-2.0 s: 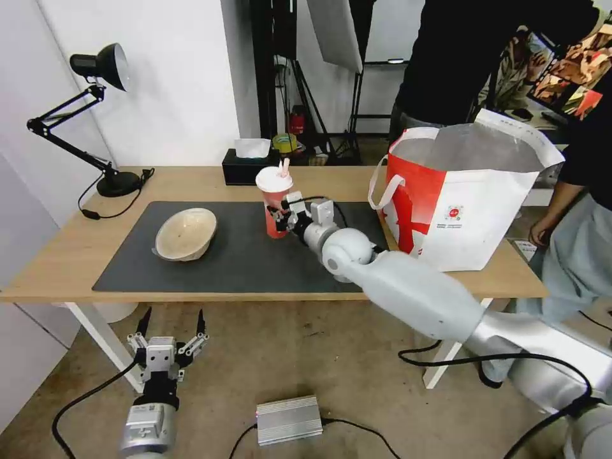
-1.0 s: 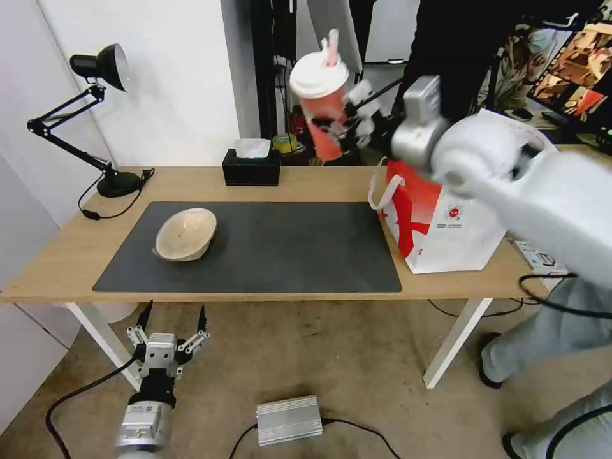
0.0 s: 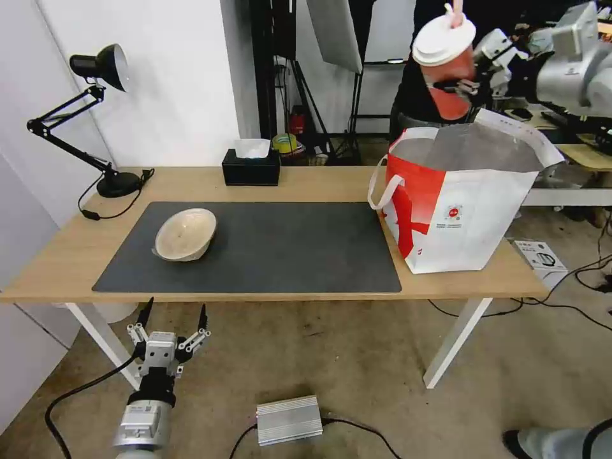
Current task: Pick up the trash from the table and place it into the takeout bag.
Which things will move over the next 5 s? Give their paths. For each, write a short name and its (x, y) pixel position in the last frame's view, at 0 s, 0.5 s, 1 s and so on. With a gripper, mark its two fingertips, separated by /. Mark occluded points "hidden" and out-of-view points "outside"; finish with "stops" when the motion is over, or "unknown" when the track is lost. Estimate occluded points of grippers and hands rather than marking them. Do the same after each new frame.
red drink cup with white lid and straw: (447, 65) (468, 91) (476, 116) (476, 133) (458, 152) hidden hidden hidden hidden hidden hidden
robot's left gripper: (151, 301)/(205, 306) (151, 301)/(205, 306) (151, 302)/(205, 307) (150, 303)/(205, 307) (151, 304)/(206, 308) (149, 303)/(204, 307) (149, 302)/(204, 307) (149, 302)/(204, 307) (147, 303)/(203, 308) (146, 309)/(202, 312) (133, 307)/(192, 310)
robot's right gripper: (440, 83)/(439, 85) (466, 107)/(465, 108) (476, 129)/(476, 131) (474, 144)/(474, 146) (482, 137)/(471, 155) (486, 126)/(464, 163) (485, 109)/(458, 148) (480, 49)/(435, 86) (515, 27)/(454, 61) (536, 74)/(470, 101) (495, 134)/(437, 151)

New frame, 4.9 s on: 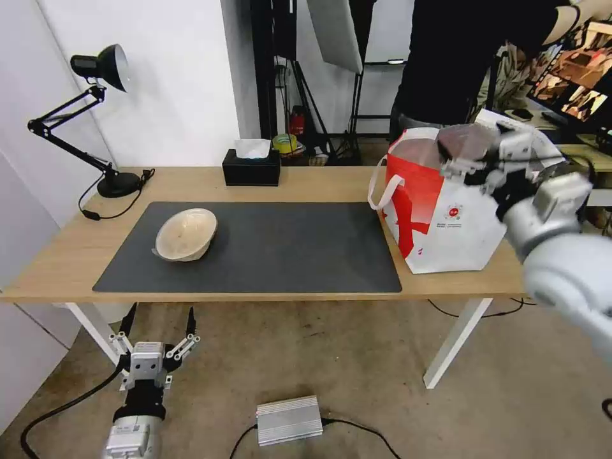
robot's left gripper: (134, 308)/(193, 310) (134, 310)/(193, 312) (137, 311)/(196, 315) (137, 313)/(195, 316) (138, 314)/(196, 318) (138, 314)/(195, 318) (134, 308)/(193, 312) (115, 285)/(179, 294) (115, 268)/(177, 284) (144, 256)/(194, 281) (153, 241)/(196, 269)
robot's right gripper: (499, 125)/(439, 143) (481, 189)/(425, 196) (486, 230)/(429, 236) (474, 271)/(420, 274) (474, 290)/(422, 291) (468, 304)/(418, 306) (465, 308)/(415, 311) (463, 305)/(414, 308) (456, 301)/(408, 305) stops

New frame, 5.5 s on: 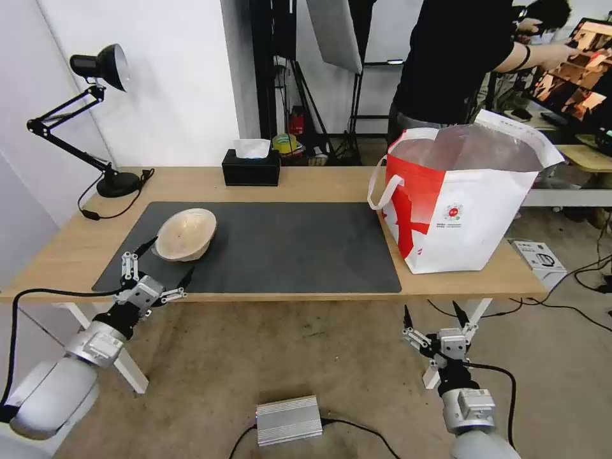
beige paper bowl: (185, 234) (185, 234) (185, 234) (185, 234) (185, 234) (185, 234) (185, 234) (185, 234) (185, 234) (179, 232) (176, 222)
robot's left gripper: (154, 239)/(194, 269) (151, 235)/(190, 265) (153, 235)/(189, 265) (157, 234)/(191, 264) (156, 236)/(188, 265) (155, 233)/(187, 262) (163, 231)/(193, 260) (165, 233)/(194, 262) (172, 237)/(191, 256) (178, 243)/(187, 252) (184, 252)/(184, 253)
robot's right gripper: (455, 304)/(407, 307) (454, 304)/(406, 307) (454, 305)/(406, 308) (454, 306)/(406, 309) (452, 308)/(405, 310) (451, 309)/(403, 311) (450, 310)/(403, 311) (449, 311)/(402, 313) stops

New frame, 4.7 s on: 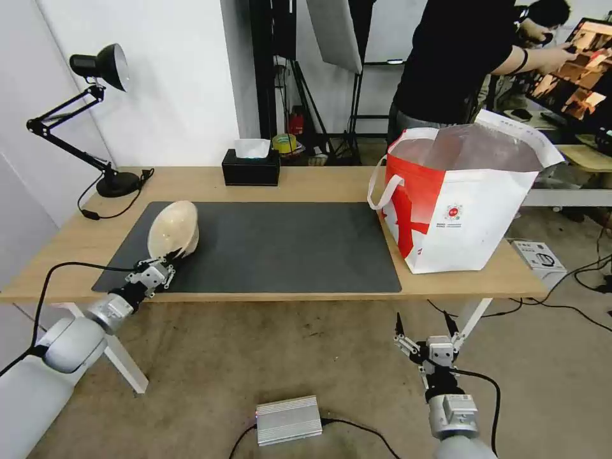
beige paper bowl: (174, 230) (177, 214) (180, 198) (205, 176) (248, 153) (302, 136) (342, 115) (382, 99) (406, 96) (427, 106) (444, 118)
robot's left gripper: (181, 249)/(183, 251) (184, 253)/(184, 253) (187, 229)/(187, 229) (201, 198)/(201, 198) (254, 176)/(254, 176) (300, 162)/(300, 162) (337, 144)/(337, 144) (380, 129)/(380, 130) (401, 127)/(401, 127) (424, 136)/(424, 136) (435, 147)/(435, 148)

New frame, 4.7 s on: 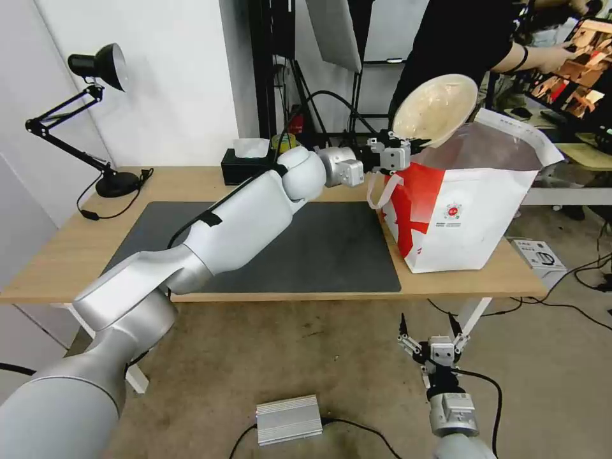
beige paper bowl: (435, 111) (449, 122) (459, 132) (464, 134) hidden hidden hidden hidden hidden hidden hidden
robot's left gripper: (428, 141)/(428, 142) (440, 151)/(440, 151) (450, 161)/(450, 162) (456, 162)/(456, 162) (464, 150)/(462, 166) (467, 126)/(463, 170) (460, 101)/(457, 154) (410, 31)/(418, 90) outside/(296, 16) (118, 13)/(175, 66) (83, 139)/(142, 169)

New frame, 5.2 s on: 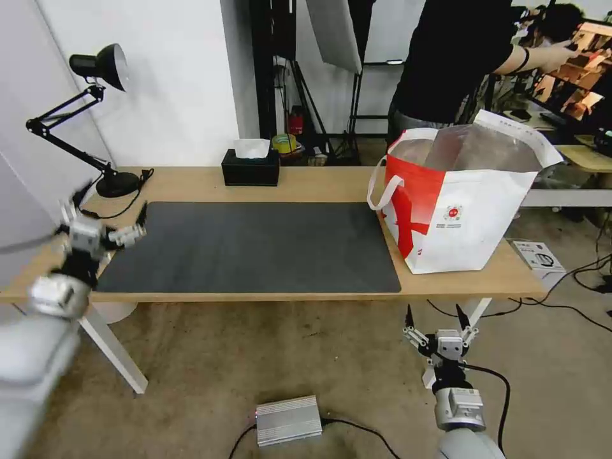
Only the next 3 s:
robot's left gripper: (89, 185)/(147, 206) (107, 261)/(164, 268) (134, 299)/(188, 302) (140, 313)/(194, 315) (138, 312)/(192, 314) (134, 310)/(188, 311) (134, 310)/(188, 311)

